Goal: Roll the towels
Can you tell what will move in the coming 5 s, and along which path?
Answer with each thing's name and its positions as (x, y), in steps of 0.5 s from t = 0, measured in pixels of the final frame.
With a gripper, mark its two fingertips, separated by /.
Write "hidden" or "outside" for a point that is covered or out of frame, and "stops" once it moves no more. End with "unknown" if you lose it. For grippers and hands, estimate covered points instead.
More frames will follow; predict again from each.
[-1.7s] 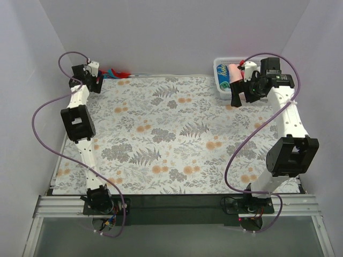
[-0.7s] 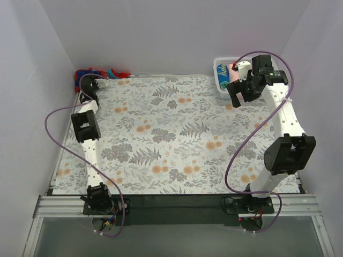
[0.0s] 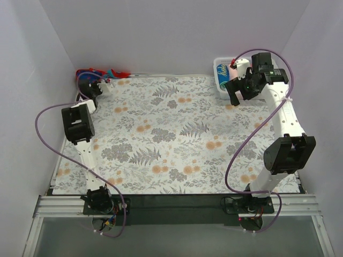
red and blue patterned towel: (96, 76) (138, 104) (171, 126) (171, 125) (171, 124) (170, 123) (169, 123) (166, 123) (164, 123) (165, 133) (160, 145)
robot's left gripper: (91, 84)/(92, 85) (142, 86)/(142, 87) (180, 118)/(181, 128) (147, 107)/(154, 115) (148, 125)/(156, 132) (151, 127)/(158, 132) (149, 114)/(150, 115) (147, 125)/(148, 126) (145, 129)/(146, 130) (141, 119)/(142, 119) (149, 121)/(154, 124)
robot's right gripper: (232, 103)/(250, 94) (227, 105)/(242, 95) (221, 123)/(232, 115) (201, 143)/(208, 137) (192, 145)/(200, 141) (190, 152)/(191, 151) (186, 165)/(187, 161) (180, 123)/(185, 117) (178, 117)/(181, 114) (183, 145)/(183, 144) (192, 159)/(193, 156)

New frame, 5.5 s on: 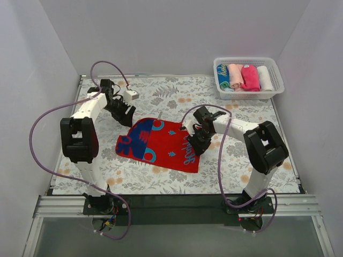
red and blue patterned towel: (160, 145) (165, 143) (167, 143) (168, 143) (165, 145) (162, 144) (161, 143) (161, 143) (161, 142) (164, 135) (165, 133)
robot's left gripper: (127, 121)/(132, 126) (135, 117)/(139, 122) (132, 131)/(134, 134) (135, 133)/(137, 136) (133, 134)/(134, 135) (120, 105)/(123, 109) (118, 100)/(122, 105) (126, 109)/(131, 113) (127, 113)/(130, 116) (123, 113)/(124, 114) (117, 109)/(126, 114)
robot's right gripper: (197, 155)/(199, 153) (203, 152)/(205, 150) (205, 151)/(207, 149) (205, 147)/(207, 145) (203, 167)/(203, 166) (208, 168)/(209, 166) (207, 146)/(210, 142) (210, 125)/(214, 122) (198, 128)/(203, 124) (207, 120)/(210, 117) (206, 115)/(212, 109)

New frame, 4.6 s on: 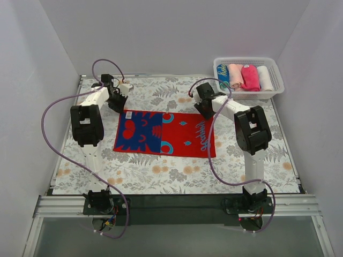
red and blue patterned towel: (165, 133) (165, 133) (165, 133) (165, 133) (165, 133) (165, 133) (164, 134) (163, 137) (162, 141) stops
robot's left gripper: (121, 112)/(123, 113) (117, 108)/(125, 113) (122, 141)/(123, 143) (120, 149)/(121, 151) (119, 149)/(120, 150) (119, 149)/(120, 151) (117, 151)/(118, 152) (115, 157)/(116, 158) (115, 155)/(117, 157) (117, 119)/(120, 122) (115, 115)/(121, 118)
robot's right gripper: (208, 118)/(213, 114) (205, 122)/(211, 116) (207, 148)/(209, 147) (207, 155)/(208, 154) (208, 156)/(209, 155) (209, 152)/(211, 151) (214, 153)/(214, 152) (213, 154)/(213, 153) (212, 162)/(215, 156) (211, 122)/(213, 120) (209, 121)/(213, 117)

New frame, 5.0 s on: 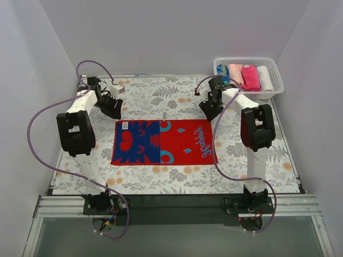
robot's left gripper: (115, 115)/(121, 118) (114, 115)/(120, 118) (116, 118)/(120, 120) (117, 121)/(120, 123) (119, 122)/(120, 123) (119, 111)/(120, 111) (114, 126)/(115, 127) (115, 143)/(116, 144) (114, 137)/(114, 139) (112, 137)/(112, 139) (113, 142)/(113, 143)
robot's right gripper: (209, 121)/(213, 117) (209, 120)/(210, 119) (209, 120)/(209, 120) (209, 120)/(210, 119) (209, 120)/(210, 119) (213, 114)/(214, 113) (218, 131)/(218, 130) (215, 149)/(215, 148) (215, 146)/(215, 145) (214, 154)/(215, 153) (213, 151)/(214, 151)

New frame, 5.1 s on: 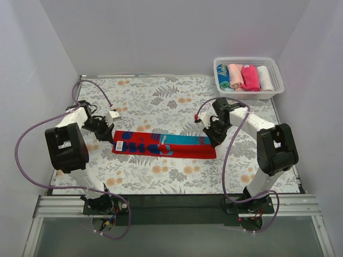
robot's left gripper: (112, 139)/(113, 140) (112, 128)/(112, 129) (113, 136)/(113, 138) (113, 145)/(114, 146) (113, 145)/(113, 146) (112, 143)/(113, 145) (111, 143)/(113, 149) (115, 137)/(117, 140) (117, 150)/(119, 151) (117, 139)/(123, 145) (114, 130)/(122, 137)
robot's right gripper: (213, 146)/(213, 146) (215, 129)/(215, 128) (216, 146)/(216, 146) (215, 154)/(215, 153) (214, 155)/(214, 154) (215, 154)/(215, 153) (214, 156)/(217, 150) (209, 148)/(212, 145) (213, 150)/(215, 146) (216, 139)/(222, 134) (213, 144)/(220, 141)

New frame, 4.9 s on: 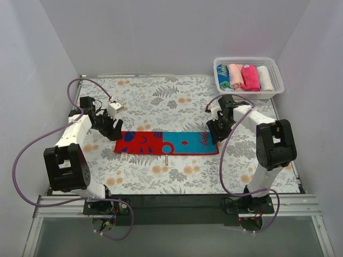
red and blue patterned towel: (167, 143) (167, 143) (175, 144) (180, 144) (176, 144) (171, 144) (168, 144) (168, 144) (168, 144) (169, 146) (167, 134)
robot's left gripper: (115, 131)/(123, 137) (112, 130)/(121, 137) (111, 126)/(120, 133) (111, 126)/(120, 133) (110, 126)/(122, 135) (112, 127)/(124, 135) (110, 126)/(124, 134) (110, 126)/(123, 135) (115, 126)/(126, 134) (141, 144)/(143, 145) (148, 126)/(149, 127)
robot's right gripper: (214, 143)/(220, 141) (214, 144)/(217, 143) (218, 145)/(218, 145) (228, 141)/(229, 141) (212, 141)/(213, 140) (194, 140)/(195, 140) (184, 141)/(185, 141) (183, 142)/(185, 142) (188, 136)/(190, 135) (199, 145)/(200, 145) (188, 162)/(191, 160)

